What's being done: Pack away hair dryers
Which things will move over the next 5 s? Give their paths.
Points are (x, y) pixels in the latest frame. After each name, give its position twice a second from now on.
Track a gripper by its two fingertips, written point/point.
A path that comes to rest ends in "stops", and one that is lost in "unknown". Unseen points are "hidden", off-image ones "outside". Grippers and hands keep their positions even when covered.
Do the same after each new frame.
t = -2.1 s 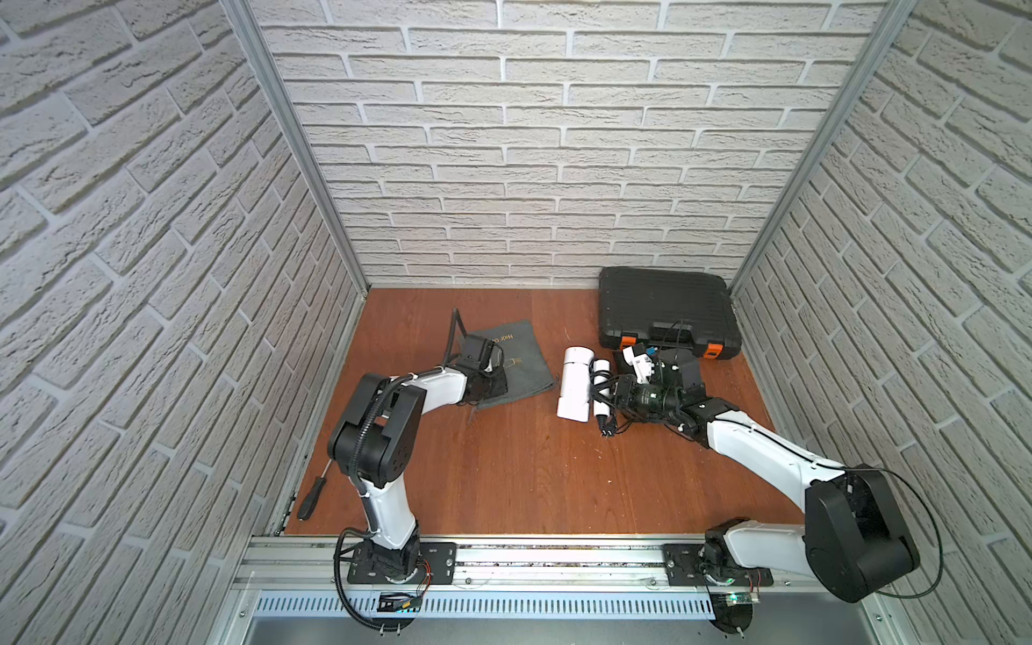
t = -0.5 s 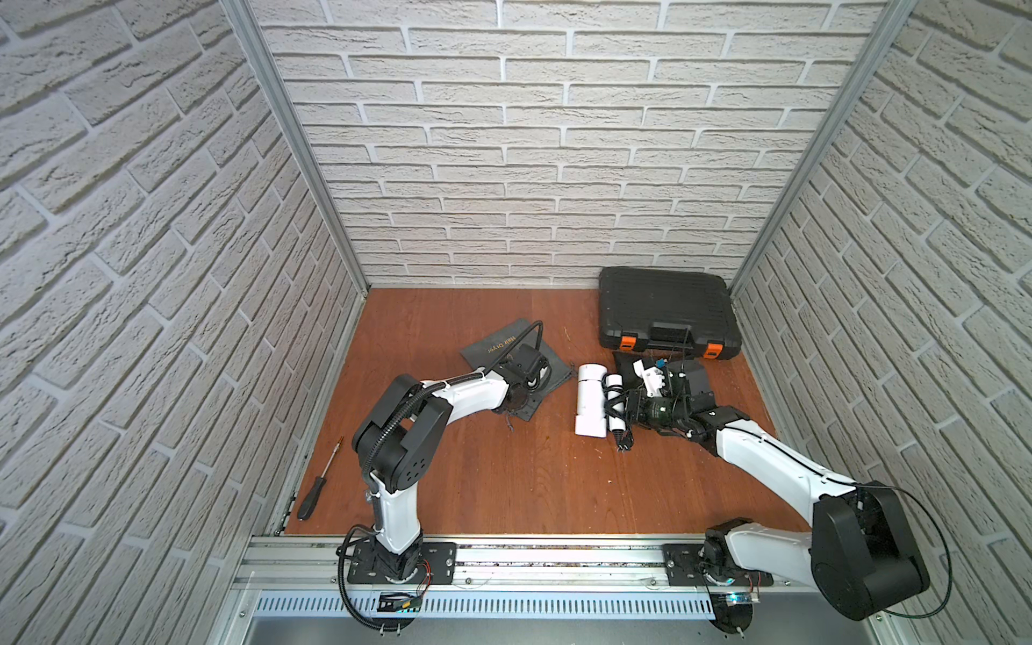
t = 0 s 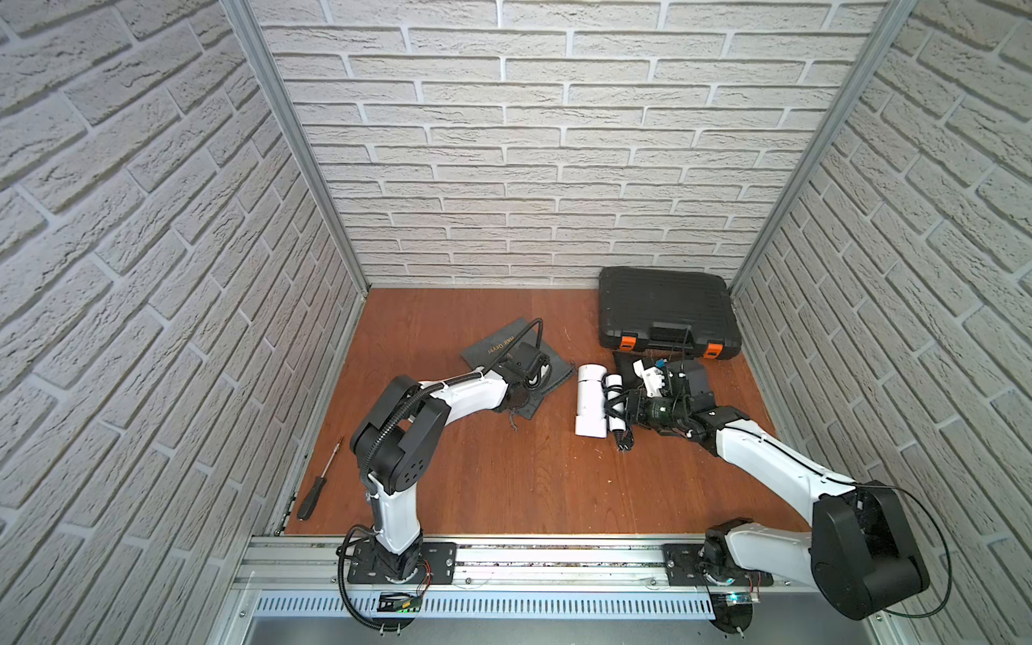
grey drawstring bag: (518, 364) (524, 366) (531, 366) (539, 368) (530, 368) (533, 372) (536, 372) (534, 374) (532, 377) (540, 376) (542, 373)
white hair dryer: (600, 403) (582, 426) (564, 426) (557, 425) (558, 416) (559, 408) (560, 403) (561, 402) hidden hidden hidden
robot's left gripper: (525, 403)/(526, 403) (536, 387)/(537, 387) (543, 383)/(544, 384) (557, 381)/(558, 381) (547, 388)/(548, 388) (548, 405)/(549, 406) (552, 414)/(553, 415) (567, 411)/(568, 412) stops
robot's right gripper: (606, 405)/(614, 408) (587, 426)/(596, 428) (563, 424)/(572, 424) (555, 422)/(564, 422) (564, 408)/(572, 411) (565, 397)/(571, 403) (568, 385)/(571, 392) (557, 382)/(561, 388) (556, 379)/(560, 385) (559, 374)/(563, 381) (548, 377)/(553, 384)

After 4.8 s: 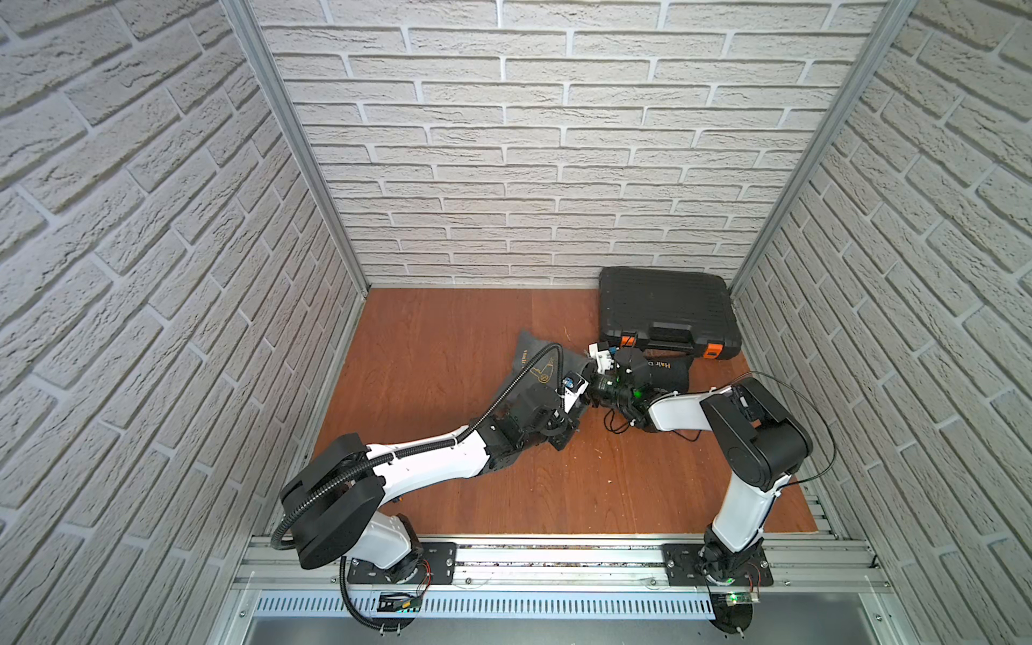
grey drawstring bag: (545, 374) (537, 371) (531, 372) (530, 380) (528, 381) (523, 376) stops
robot's left gripper: (576, 411)/(577, 412) (566, 401)/(567, 401) (558, 399)/(559, 400) (552, 397)/(553, 398) (538, 393)/(539, 393) (523, 388)/(524, 388) (517, 393)/(518, 393) (518, 397)/(519, 397) (521, 404)/(523, 404) stops
robot's right gripper: (555, 374)/(560, 381) (544, 376)/(549, 383) (539, 380)/(544, 387) (537, 384)/(543, 391) (532, 387)/(543, 398) (534, 394)/(546, 404) (556, 381)/(567, 389) (572, 380)/(584, 392) (569, 370)/(580, 383) (565, 373)/(577, 384) (561, 372)/(571, 381)

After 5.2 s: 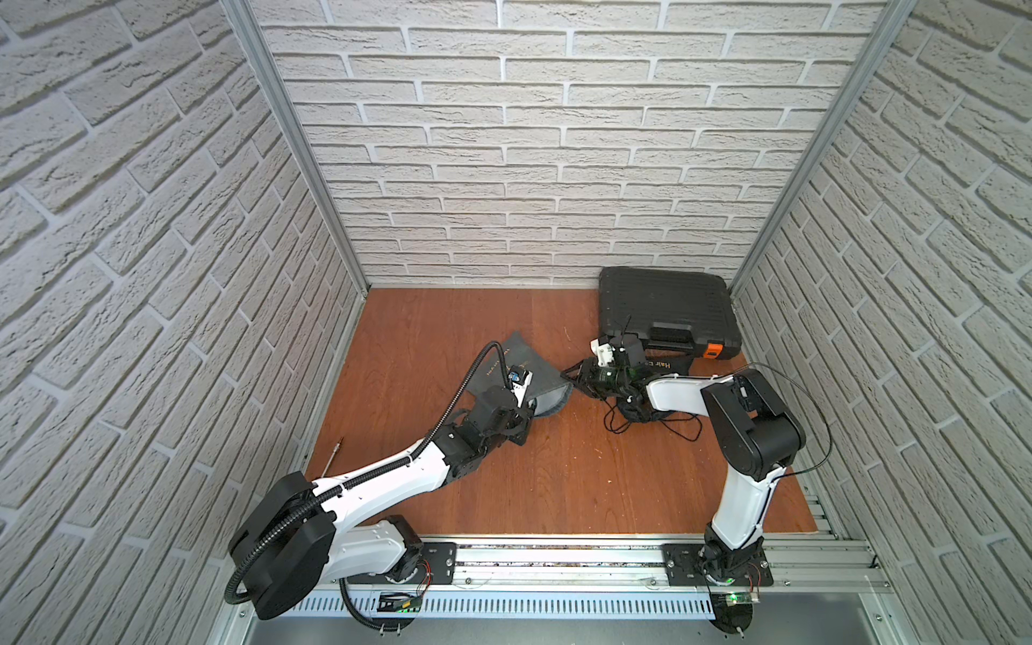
robot's left gripper: (525, 405)/(526, 405) (525, 407)/(528, 408) (505, 406)/(541, 426) (490, 433)/(519, 445) (493, 441)/(513, 449) (509, 442)/(510, 443) (475, 400)/(476, 400) (420, 405)/(421, 405) (410, 406)/(410, 405) (409, 409)/(409, 408) (417, 397)/(418, 397)
robot's right gripper: (563, 373)/(568, 379) (566, 375)/(567, 376) (575, 370)/(575, 370) (576, 370)/(577, 371) (577, 370)/(578, 371) (577, 370)/(578, 371) (597, 350)/(597, 350) (622, 362)/(623, 363) (626, 369)/(627, 370) (629, 377)/(630, 378) (599, 351)/(600, 352)

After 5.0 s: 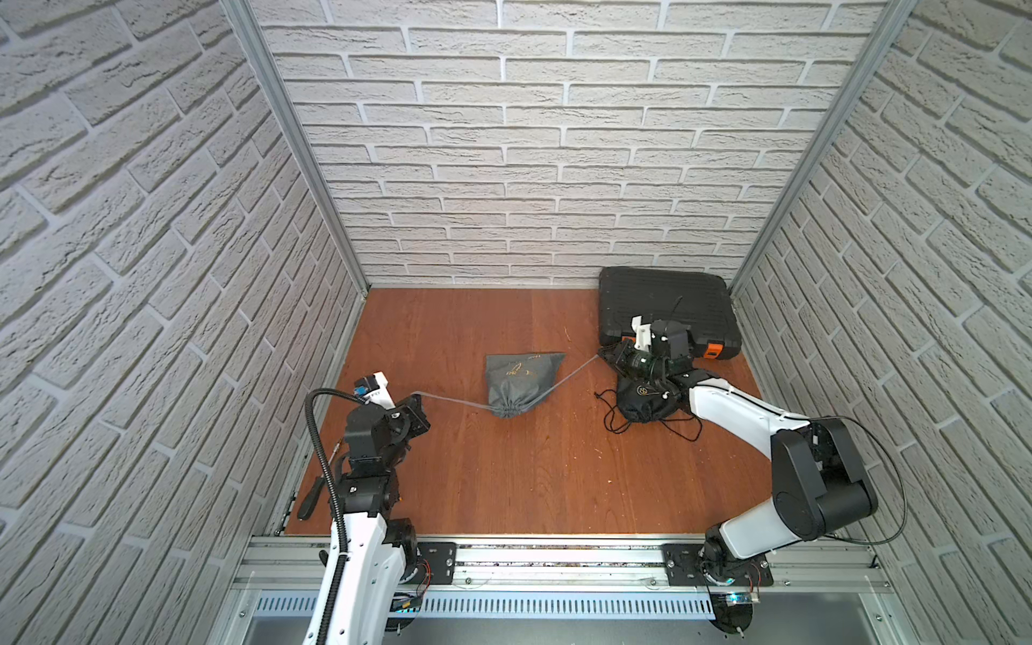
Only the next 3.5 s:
robot's left gripper: (417, 397)/(418, 397) (455, 393)/(465, 392) (425, 396)/(467, 393) (411, 393)/(455, 390) (389, 392)/(434, 385) (380, 393)/(420, 386) (389, 382)/(427, 377) (391, 381)/(429, 377)
robot's right gripper: (599, 351)/(600, 352) (563, 354)/(570, 356) (581, 359)/(611, 356) (659, 366)/(697, 366) (659, 381)/(690, 381) stops

